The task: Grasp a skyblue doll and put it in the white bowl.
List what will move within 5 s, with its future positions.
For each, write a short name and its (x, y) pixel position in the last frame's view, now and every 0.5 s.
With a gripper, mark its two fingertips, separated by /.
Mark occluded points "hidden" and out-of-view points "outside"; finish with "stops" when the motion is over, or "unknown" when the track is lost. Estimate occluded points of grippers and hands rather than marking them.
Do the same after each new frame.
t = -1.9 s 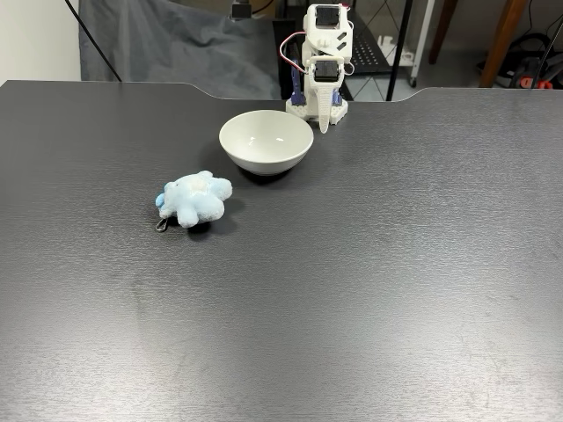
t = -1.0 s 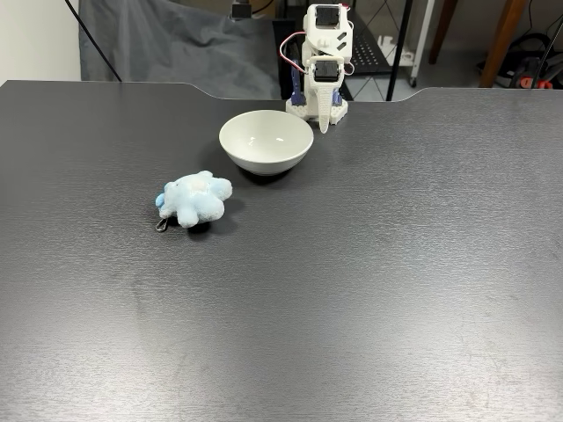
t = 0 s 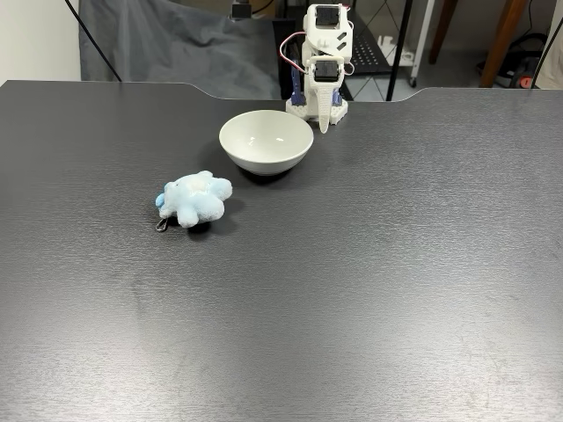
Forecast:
gripper: (323, 134)/(323, 133) (323, 134)/(323, 133) (324, 124)/(324, 123) outside (232, 20)/(232, 20) (201, 97)/(201, 97) (174, 126)/(174, 126) (171, 154)/(171, 154) (163, 151)/(160, 154) (167, 147)/(180, 167) (194, 174)/(216, 198)

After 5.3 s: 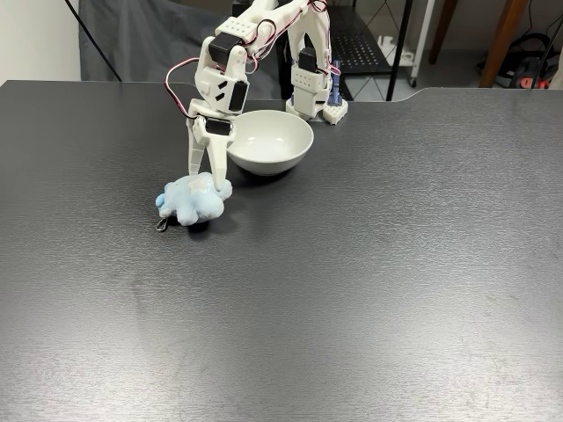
sky-blue plush doll: (194, 199) (194, 200) (194, 200) (194, 201) (194, 202) (190, 200) (170, 185) (157, 150) (211, 83) (264, 54) (273, 65)
gripper: (193, 175)/(214, 200) (181, 170)/(195, 196) (192, 181)/(208, 208) (191, 189)/(208, 217) (190, 198)/(207, 227) (185, 197)/(199, 225) (175, 198)/(178, 206) (151, 165)/(146, 167) (220, 99)/(216, 102) (274, 66)/(276, 66) (285, 91)/(286, 97)

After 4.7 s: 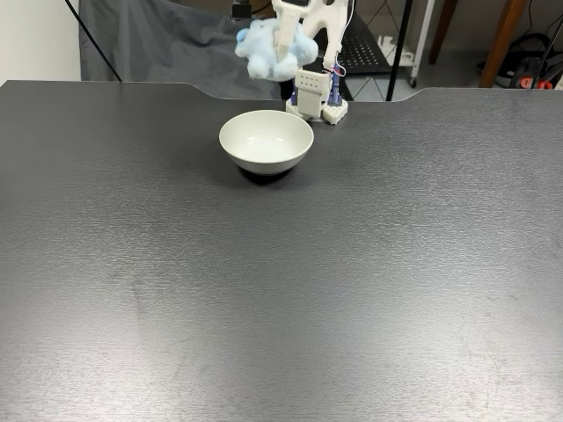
sky-blue plush doll: (275, 50) (271, 75) (269, 92) (269, 95) (269, 107) (270, 142) stops
gripper: (277, 68)/(279, 68) (284, 100)/(286, 106) (275, 105)/(274, 112) (274, 105)/(272, 112) (274, 105)/(270, 119) (274, 103)/(268, 123) (262, 76)/(257, 64) (314, 51)/(321, 26) (315, 50)/(318, 42) (330, 43)/(330, 43) (325, 99)/(325, 98)

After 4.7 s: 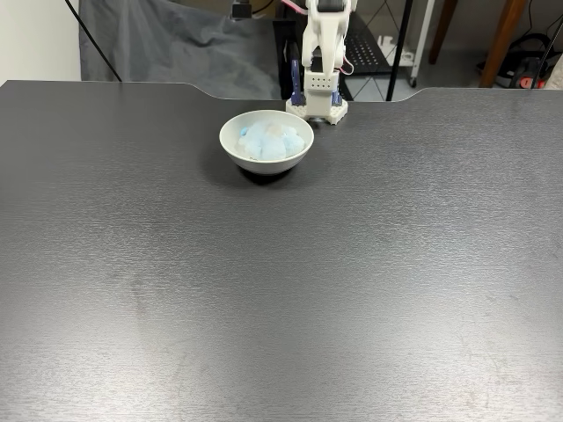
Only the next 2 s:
gripper: (327, 79)/(327, 79) (324, 109)/(324, 109) (322, 129)/(322, 129) (316, 131)/(316, 131) (316, 131)/(316, 131)

